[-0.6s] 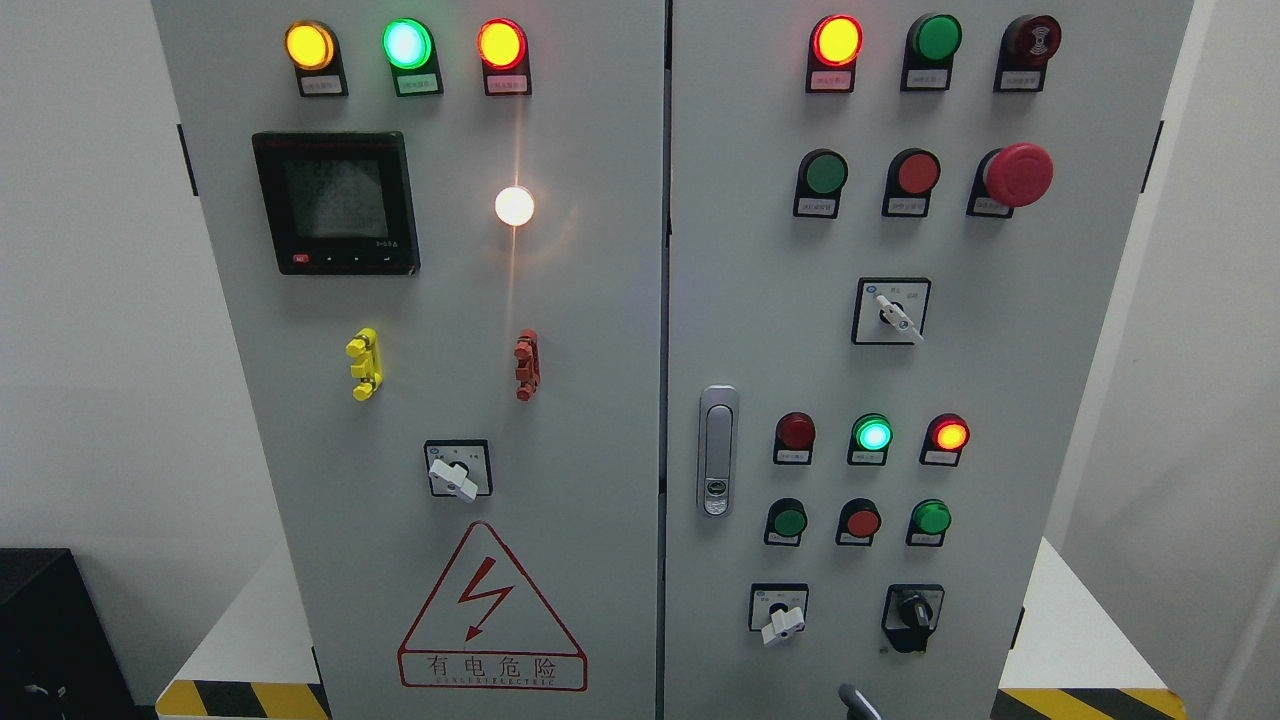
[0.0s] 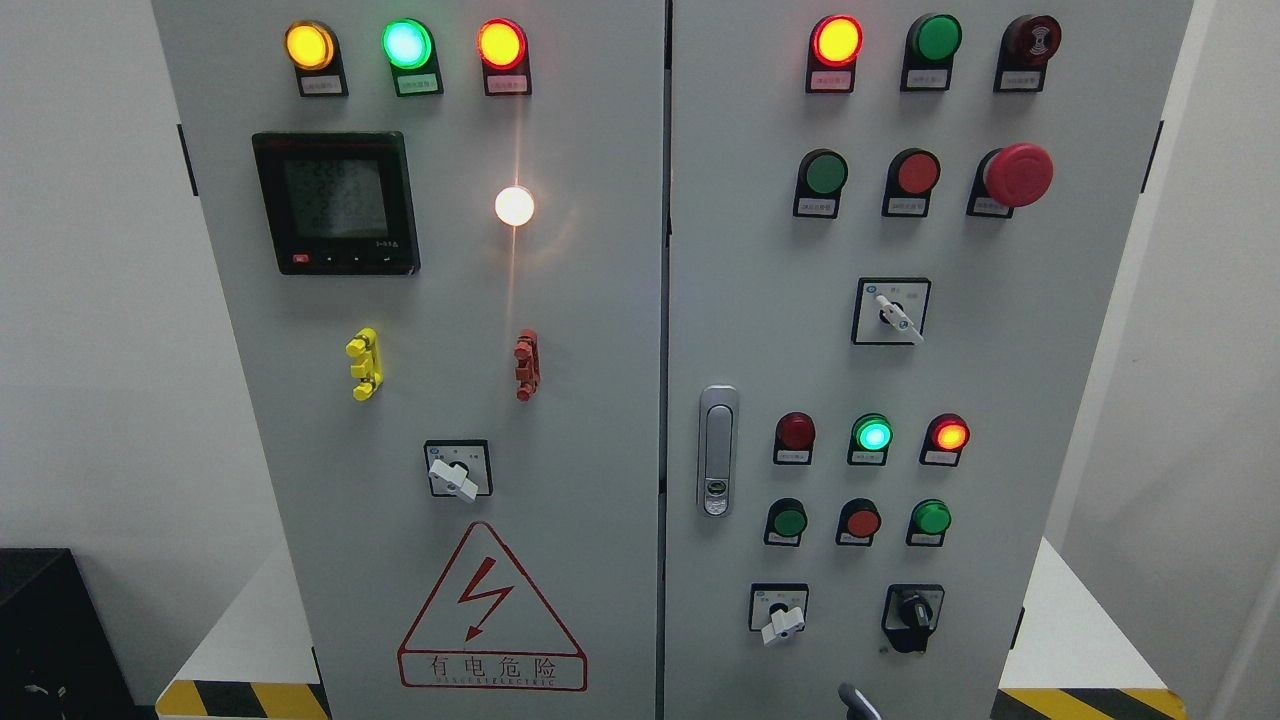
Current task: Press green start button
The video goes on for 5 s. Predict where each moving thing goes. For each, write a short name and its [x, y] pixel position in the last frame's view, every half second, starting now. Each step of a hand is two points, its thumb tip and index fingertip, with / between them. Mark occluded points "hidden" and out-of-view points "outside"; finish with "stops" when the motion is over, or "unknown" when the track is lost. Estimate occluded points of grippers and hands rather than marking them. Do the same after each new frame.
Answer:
five-fingered robot hand: [796, 718]/[846, 690] [802, 718]/[859, 665] [809, 718]/[871, 639] [803, 718]/[866, 605] [788, 702]/[854, 576] [777, 668]/[836, 551] [766, 643]/[815, 534] [751, 636]/[796, 527] [742, 632]/[786, 521] [740, 627]/[784, 520] [747, 634]/[793, 527]

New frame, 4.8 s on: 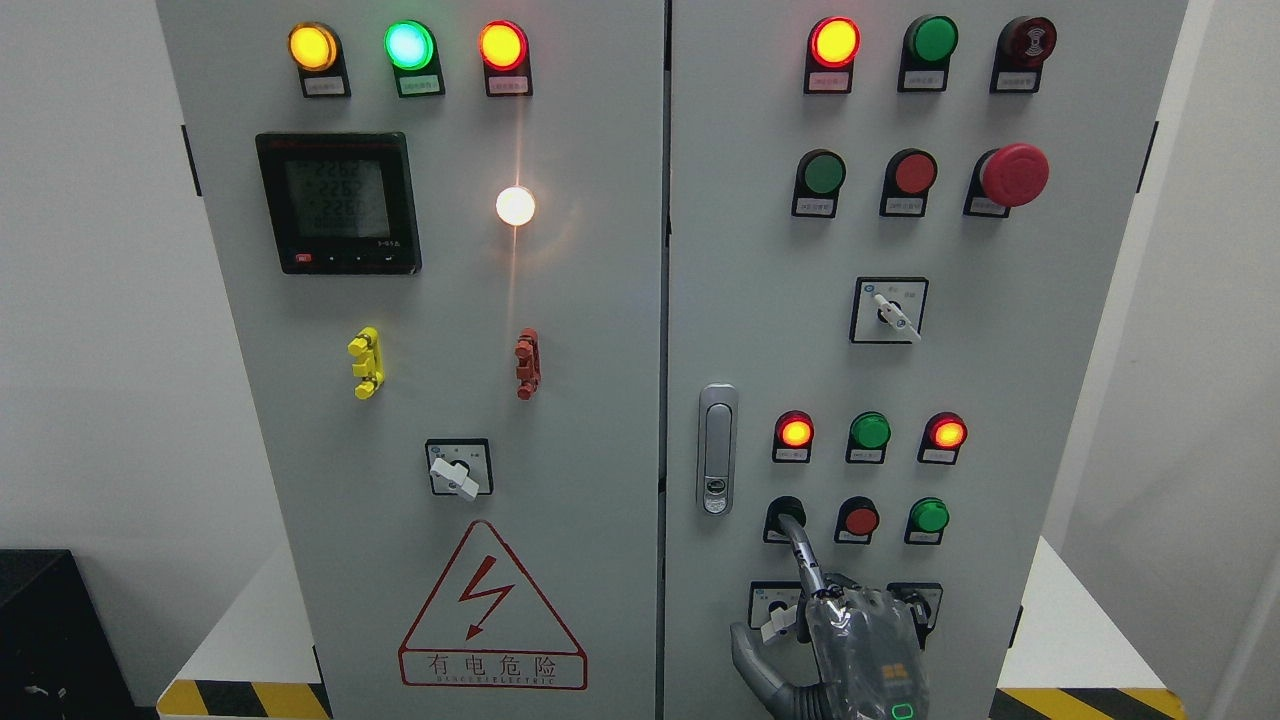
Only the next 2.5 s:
five-fingered robot hand: [740, 626]/[784, 520] [757, 645]/[807, 538] [773, 664]/[831, 557] [791, 684]/[847, 570] [809, 704]/[860, 581] [824, 718]/[870, 590]

